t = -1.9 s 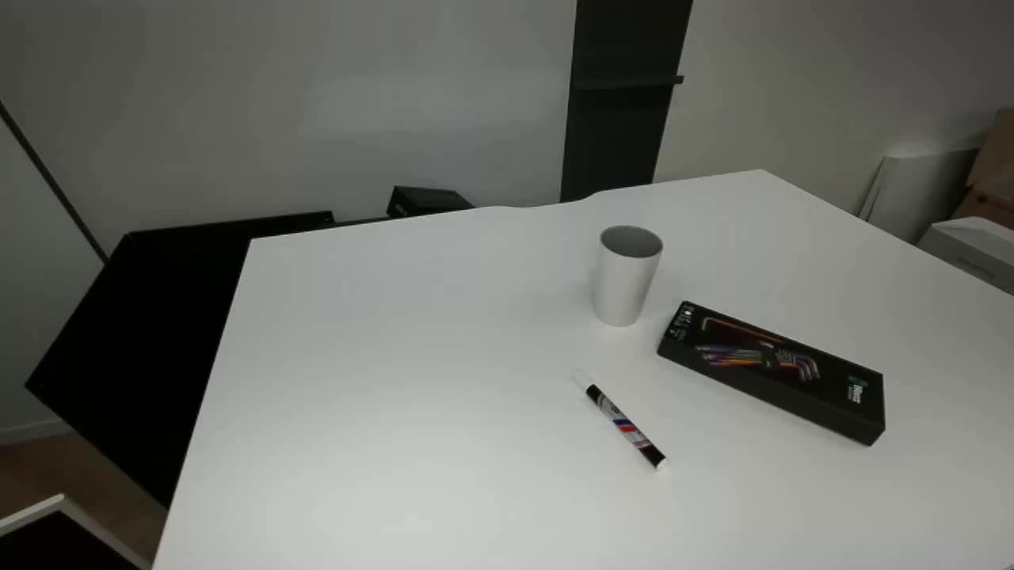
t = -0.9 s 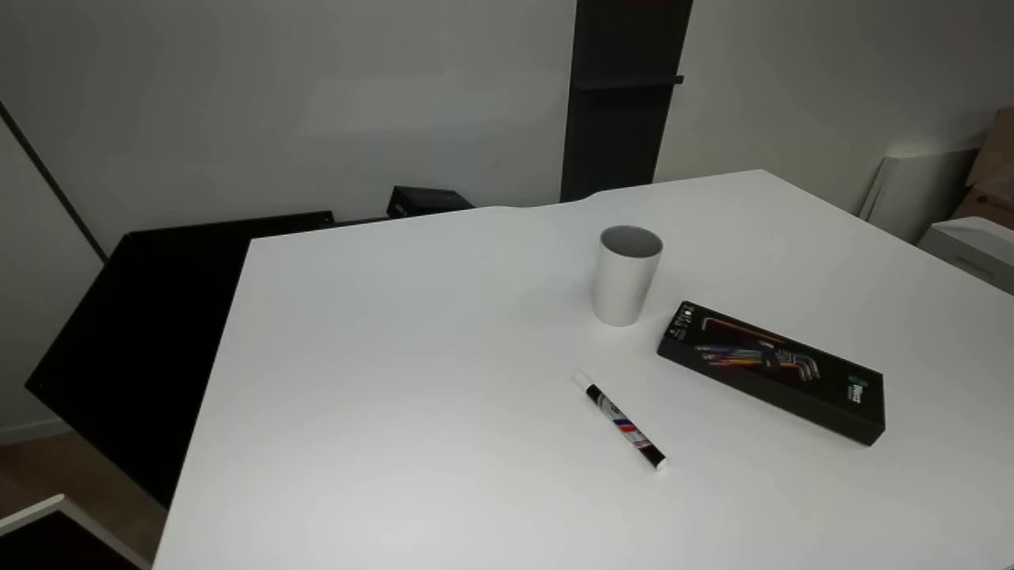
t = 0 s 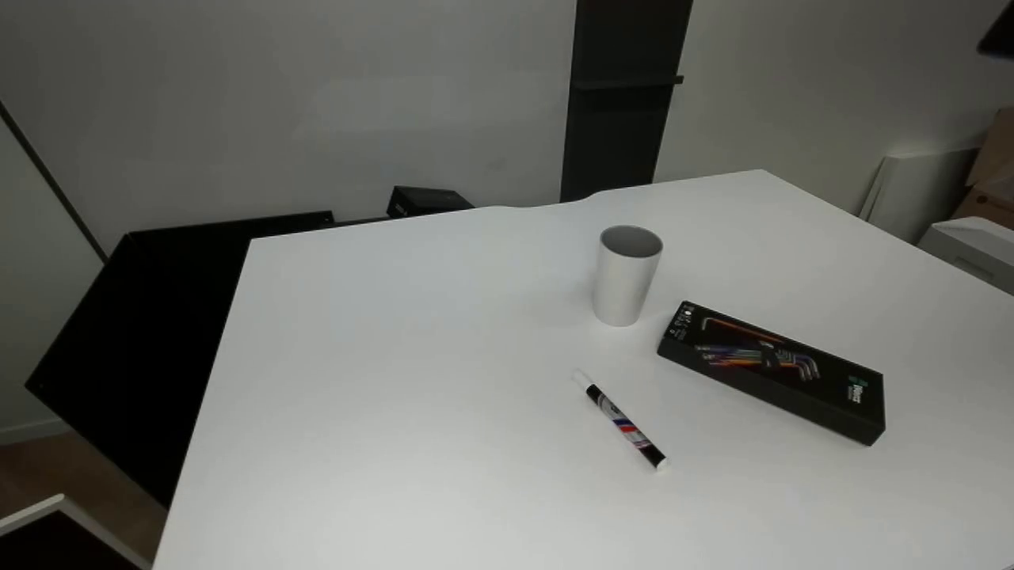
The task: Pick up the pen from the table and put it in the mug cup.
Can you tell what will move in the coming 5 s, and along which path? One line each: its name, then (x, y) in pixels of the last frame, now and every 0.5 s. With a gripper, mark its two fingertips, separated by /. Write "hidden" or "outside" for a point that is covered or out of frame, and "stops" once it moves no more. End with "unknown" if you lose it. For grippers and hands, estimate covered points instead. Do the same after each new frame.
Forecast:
black two-finger gripper: outside outside (721, 268)/(821, 241) (699, 283)/(798, 254) (681, 295)/(781, 264) (686, 300)/(784, 261) (662, 341)/(751, 300) (633, 376)/(717, 338) (604, 410)/(684, 376) (583, 437)/(664, 409) (587, 446)/(666, 420)

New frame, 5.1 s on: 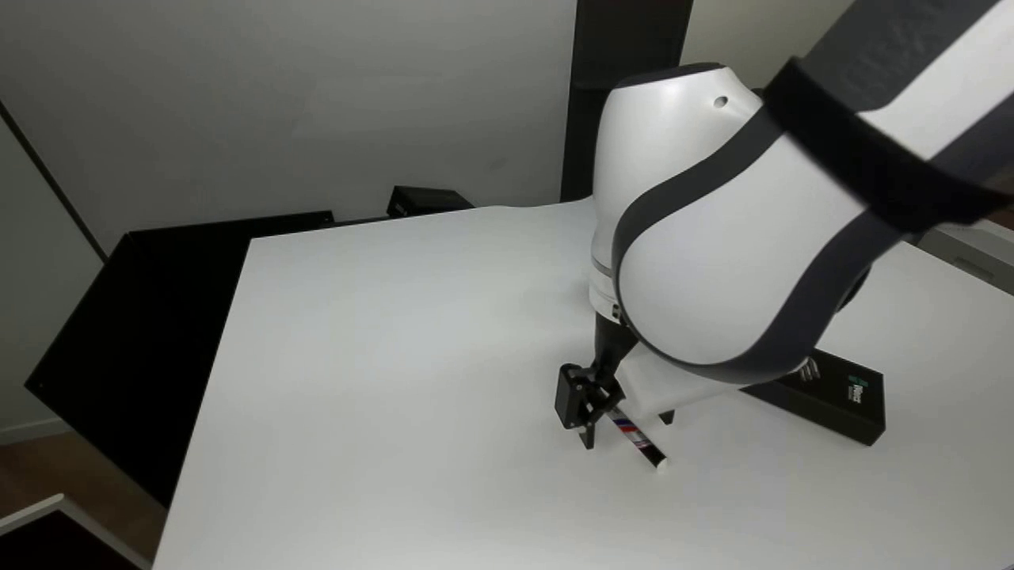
black and white marker pen: (619, 421) (619, 421) (619, 421) (629, 405) (646, 379) (660, 346) (650, 309) (633, 257) (610, 174) (606, 165) (597, 166)
black two-finger gripper: (588, 446)/(667, 421) (591, 452)/(671, 427) (606, 454)/(657, 436) (625, 434)/(656, 423) (644, 401)/(664, 395) (654, 359)/(673, 355) (637, 320)/(664, 317) (619, 271)/(649, 269) (596, 185)/(619, 190) (592, 163)/(611, 173) (585, 161)/(600, 174)

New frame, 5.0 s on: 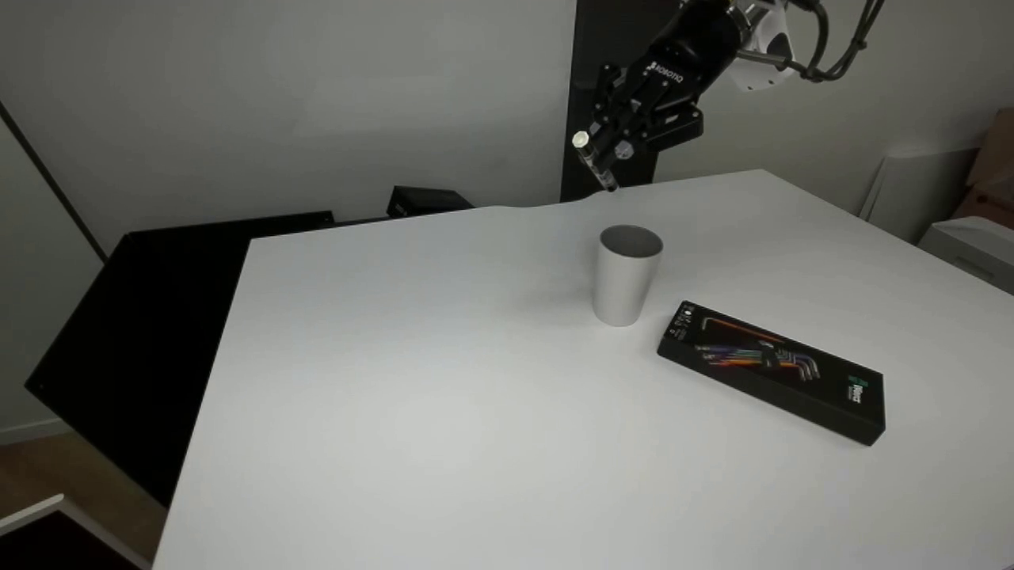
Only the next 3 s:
black and white marker pen: (597, 166) (610, 191) (625, 212) (644, 228) (644, 234) (636, 255) (631, 272)
black two-finger gripper: (585, 161)/(600, 174) (598, 183)/(612, 195) (614, 202)/(627, 214) (633, 217)/(644, 230) (630, 217)/(653, 246) (620, 207)/(672, 253) (639, 207)/(723, 244)

